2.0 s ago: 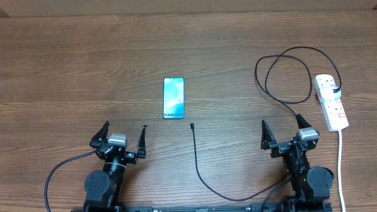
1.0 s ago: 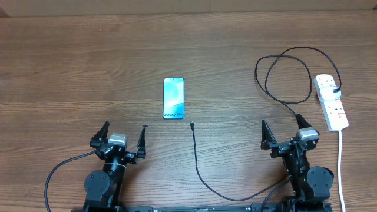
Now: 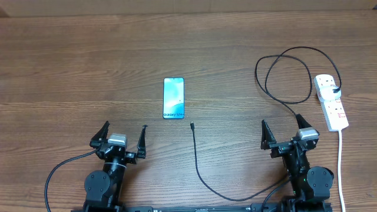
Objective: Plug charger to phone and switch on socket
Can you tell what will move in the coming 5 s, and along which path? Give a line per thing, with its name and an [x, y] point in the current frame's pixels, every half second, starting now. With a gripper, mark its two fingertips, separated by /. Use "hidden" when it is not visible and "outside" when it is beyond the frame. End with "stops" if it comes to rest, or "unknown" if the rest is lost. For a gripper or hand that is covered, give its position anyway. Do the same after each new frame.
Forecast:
robot's left gripper: [109, 123]/[141, 127] [109, 123]/[141, 127] [109, 123]/[141, 127] [109, 123]/[141, 127] [109, 123]/[141, 127] [109, 123]/[141, 127] [109, 123]/[141, 127] [109, 123]/[141, 127] [109, 123]/[141, 127] [109, 122]/[141, 127] [93, 118]/[131, 125]

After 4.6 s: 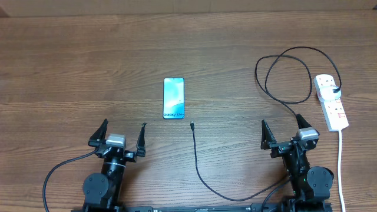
robot's left gripper: [108, 121]/[141, 125] [88, 118]/[128, 125] [101, 79]/[139, 81] [146, 80]/[166, 77] [169, 92]/[169, 92] [162, 93]/[188, 92] [161, 91]/[188, 90] [162, 96]/[187, 95] [161, 96]/[186, 96] [162, 97]/[183, 97] [159, 100]/[184, 101]

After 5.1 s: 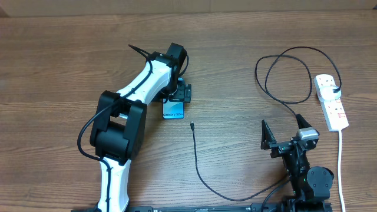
robot's left gripper: [159, 101]/[184, 102] [157, 106]/[183, 102] [160, 103]/[185, 99] [161, 100]/[186, 98] [161, 100]/[185, 97] [160, 101]/[185, 99] [160, 96]/[185, 94] [161, 98]/[183, 96] [158, 102]/[179, 100] [160, 102]/[177, 101] [159, 103]/[176, 102]

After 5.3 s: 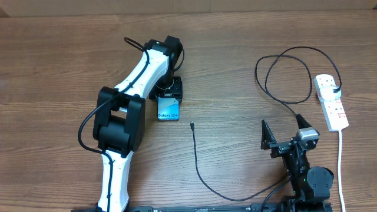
blue-screen smartphone: [168, 99] [173, 100] [180, 98] [186, 95] [191, 95] [197, 96] [200, 96] [200, 95] [200, 93] [203, 81] [204, 72]
robot's left gripper: [159, 101]/[176, 100] [164, 101]/[180, 101] [172, 100]/[187, 99] [178, 97]/[193, 95] [183, 97]/[198, 94] [190, 100]/[205, 98] [193, 100]/[208, 97] [193, 98]/[208, 95] [188, 98]/[211, 93] [206, 79]/[213, 74] [210, 70]/[212, 67]
robot's right gripper: [265, 121]/[296, 116] [259, 124]/[290, 114] [256, 123]/[284, 113] [246, 94]/[266, 91] [217, 103]/[227, 105] [198, 106]/[208, 109] [199, 105]/[207, 107] [203, 103]/[203, 103] [203, 102]/[203, 102] [207, 89]/[207, 89] [205, 85]/[205, 85]

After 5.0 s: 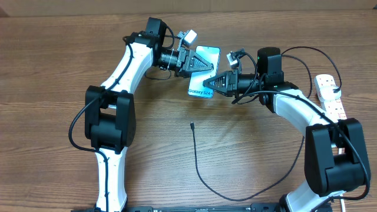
blue-screen smartphone: [204, 72] [203, 75] [204, 77] [204, 80] [194, 84] [184, 85] [188, 77] stops
robot's left gripper: [210, 70]/[212, 67] [215, 70]/[215, 68] [215, 74]/[216, 72] [215, 76]/[216, 75] [208, 82]/[208, 82] [191, 83]/[191, 83] [193, 73]/[193, 73] stops
robot's right gripper: [205, 85]/[205, 85] [204, 88]/[204, 88] [206, 92]/[206, 92] [206, 93]/[206, 93] [205, 90]/[209, 95] [209, 102]/[224, 110] [221, 114]/[233, 119] [229, 117]/[229, 117] [230, 125]/[230, 125] [232, 125]/[232, 125] [234, 129]/[234, 129]

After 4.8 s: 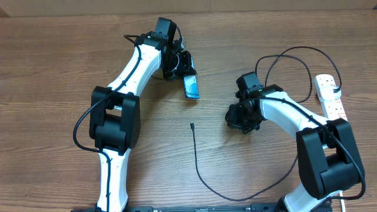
blue-screen smartphone: [189, 77] [189, 77] [189, 77] [189, 77] [189, 77] [189, 77] [188, 77] [186, 77] [178, 75] stops
robot's left gripper: [192, 73]/[193, 73] [192, 73]/[192, 73] [192, 73]/[192, 73] [192, 73]/[192, 73] [192, 73]/[192, 73] [192, 73]/[192, 73] [192, 73]/[192, 73] [190, 73]/[190, 73] [182, 72]/[182, 72] stops
robot's right gripper: [232, 126]/[232, 126] [235, 131]/[235, 131] [234, 131]/[234, 131] [234, 131]/[234, 131] [232, 131]/[232, 131] [229, 133]/[229, 133] [225, 134]/[225, 134] [207, 128]/[217, 128] [197, 136]/[210, 135] [194, 128]/[196, 128] [197, 136]/[197, 136]

